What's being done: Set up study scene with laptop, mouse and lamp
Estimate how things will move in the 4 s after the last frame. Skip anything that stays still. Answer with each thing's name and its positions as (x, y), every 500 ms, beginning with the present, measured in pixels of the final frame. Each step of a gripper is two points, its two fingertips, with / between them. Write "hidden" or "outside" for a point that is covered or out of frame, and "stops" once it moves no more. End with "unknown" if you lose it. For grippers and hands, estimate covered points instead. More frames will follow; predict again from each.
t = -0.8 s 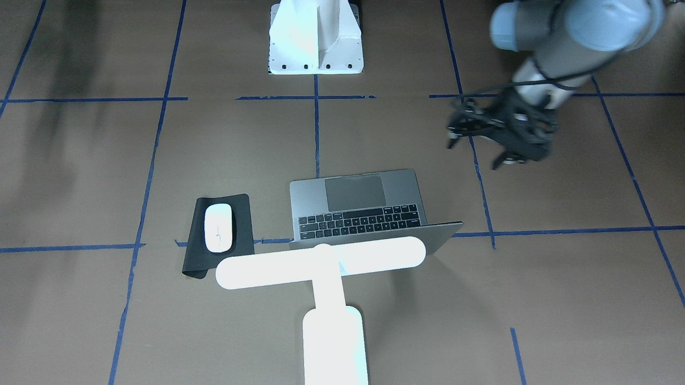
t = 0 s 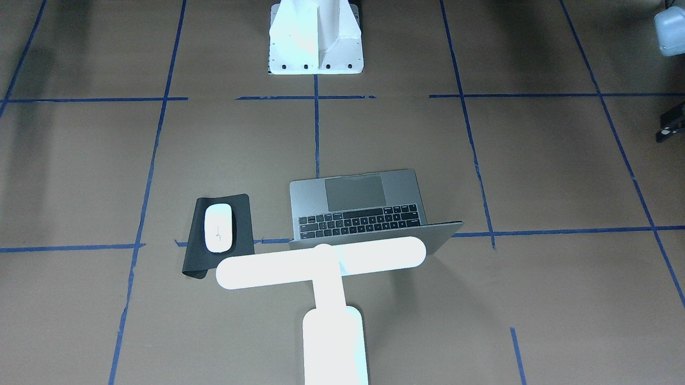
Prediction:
robot's left gripper: outside/(658, 141) outside outside outside outside outside outside outside outside

